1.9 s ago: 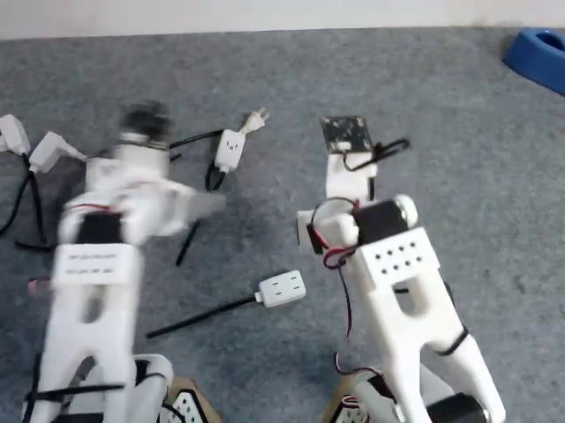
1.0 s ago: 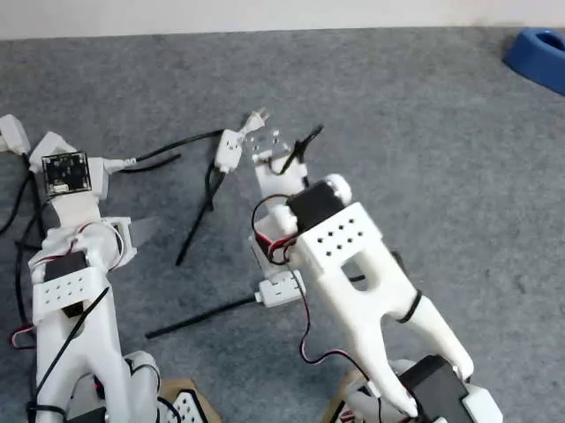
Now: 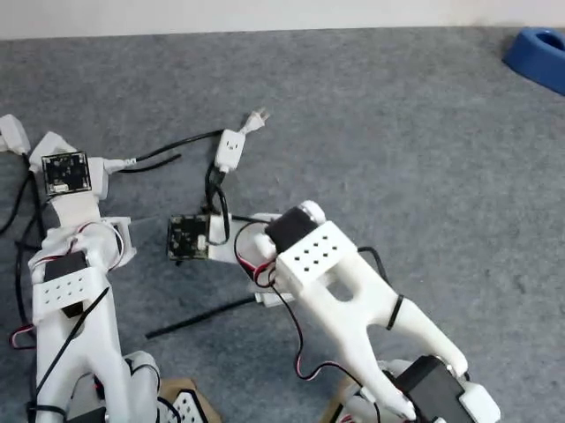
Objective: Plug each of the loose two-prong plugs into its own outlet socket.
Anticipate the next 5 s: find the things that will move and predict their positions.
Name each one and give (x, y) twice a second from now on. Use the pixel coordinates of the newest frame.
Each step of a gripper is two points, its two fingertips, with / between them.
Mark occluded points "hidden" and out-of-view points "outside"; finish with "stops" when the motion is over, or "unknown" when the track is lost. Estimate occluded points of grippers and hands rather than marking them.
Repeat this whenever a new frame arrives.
left gripper: (162, 221)/(90, 238) (163, 224)/(91, 239) (163, 226)/(91, 240) (163, 226)/(91, 240) (163, 226)/(91, 240) (178, 231)/(105, 237) (215, 245)/(140, 230) (247, 251)/(175, 226) (277, 251)/(210, 223) (307, 250)/(245, 221) (295, 242)/(239, 212)
right gripper: (269, 268)/(270, 255) (271, 279)/(271, 265) (271, 287)/(271, 274) (265, 286)/(265, 273) (261, 282)/(262, 269) (284, 262)/(288, 253) (327, 217)/(338, 218) (348, 204)/(362, 208) (353, 211)/(368, 215) (359, 219)/(374, 222) (357, 222)/(372, 224)

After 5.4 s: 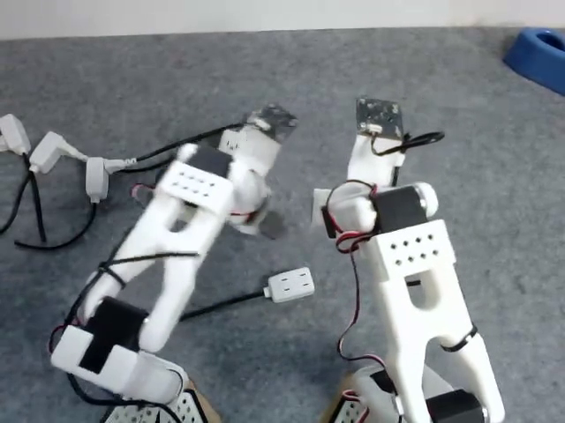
left gripper: (280, 234)/(228, 204) (202, 225)/(140, 218) (162, 229)/(96, 231) (154, 245)/(91, 242) (151, 253)/(88, 247) stops
right gripper: (355, 224)/(370, 224) (322, 236)/(336, 232) (299, 249)/(308, 241) (284, 261)/(286, 250) (276, 267)/(279, 255) (301, 248)/(312, 242) (315, 241)/(329, 239) (318, 249)/(332, 246) (315, 260)/(329, 256) (299, 267)/(314, 270) (303, 265)/(315, 274)

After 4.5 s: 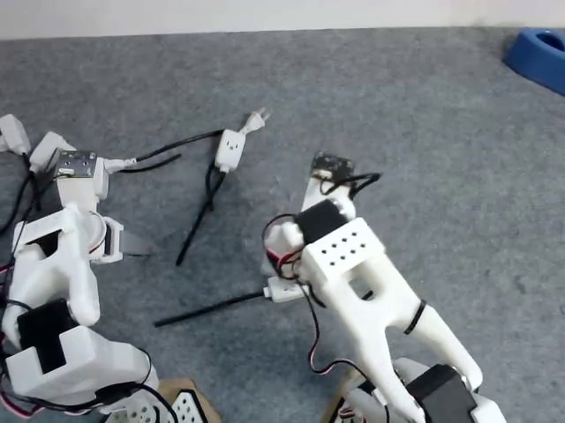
right gripper: (298, 267)/(313, 271) (304, 264)/(315, 274) (305, 264)/(316, 274) (305, 266)/(316, 276) (305, 268)/(316, 278) (305, 271)/(317, 280) (305, 271)/(317, 280) (306, 270)/(317, 280) (308, 269)/(319, 280) stops

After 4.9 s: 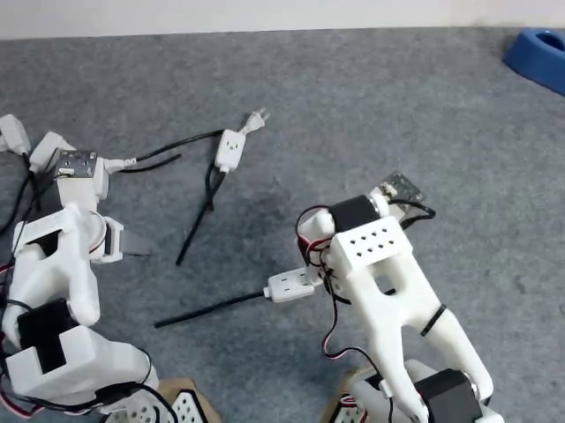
left gripper: (152, 251)/(88, 247) (152, 251)/(88, 247) (152, 251)/(88, 247) (152, 251)/(88, 247) (152, 251)/(88, 247) (152, 251)/(88, 247) (152, 251)/(88, 247) (154, 252)/(90, 248) (154, 252)/(90, 248) (154, 251)/(90, 247) (158, 249)/(97, 240)
right gripper: (311, 267)/(322, 278) (308, 268)/(319, 279) (305, 269)/(317, 279) (305, 269)/(316, 279) (310, 267)/(321, 278) (306, 271)/(318, 281) (306, 271)/(318, 281) (296, 271)/(308, 281) (293, 271)/(307, 279) (291, 273)/(307, 278) (302, 271)/(328, 278)

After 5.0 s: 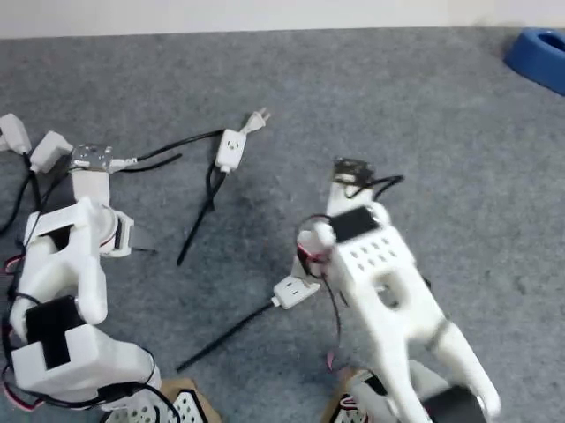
white outlet socket with black cord: (295, 288) (295, 288) (295, 288) (293, 284) (286, 262) hidden (48, 187) stops
white two-prong plug with black cord: (308, 275) (308, 275) (308, 275) (308, 275) hidden hidden hidden hidden (42, 167) stops
left gripper: (158, 249)/(97, 240) (213, 249)/(156, 225) (264, 273)/(224, 243) (300, 300)/(281, 271) (289, 278)/(273, 250) (185, 198)/(164, 187) (82, 172)/(54, 171) (109, 170)/(62, 166) (270, 182)/(222, 155) (272, 187)/(223, 159) (269, 194)/(224, 166)
right gripper: (302, 271)/(328, 278) (367, 257)/(406, 272) (423, 278)/(459, 297) (464, 314)/(487, 335) (467, 317)/(487, 338) (467, 312)/(485, 331) (435, 293)/(455, 308) (412, 284)/(434, 295) (410, 289)/(431, 299) (414, 296)/(435, 303) (423, 298)/(444, 306)

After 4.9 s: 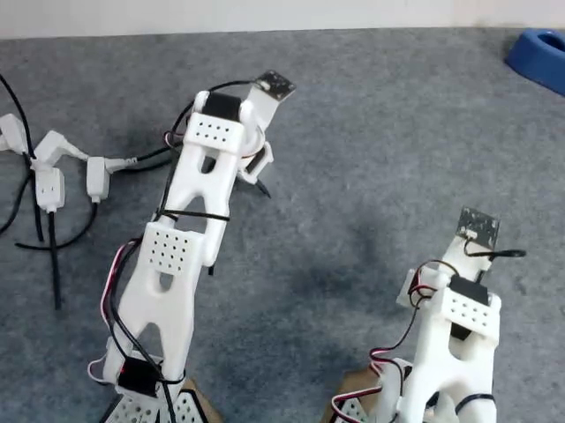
white outlet socket with black cord: hidden hidden hidden (228, 149) (266, 185) (314, 253) (297, 281) (291, 256) (295, 262) (304, 279) (304, 279)
left gripper: (271, 197)/(224, 167) (260, 183)/(221, 161) (249, 169)/(217, 154) (240, 164)/(216, 150) (274, 202)/(256, 180) (317, 275)/(305, 243) (296, 309)/(291, 271) (294, 281)/(289, 245) (298, 292)/(291, 251) (309, 303)/(296, 254) (309, 289)/(291, 236)
right gripper: (424, 298)/(445, 306) (421, 299)/(442, 306) (418, 301)/(440, 307) (417, 302)/(438, 308) (427, 300)/(448, 306) (440, 294)/(461, 302) (436, 293)/(457, 300) stops

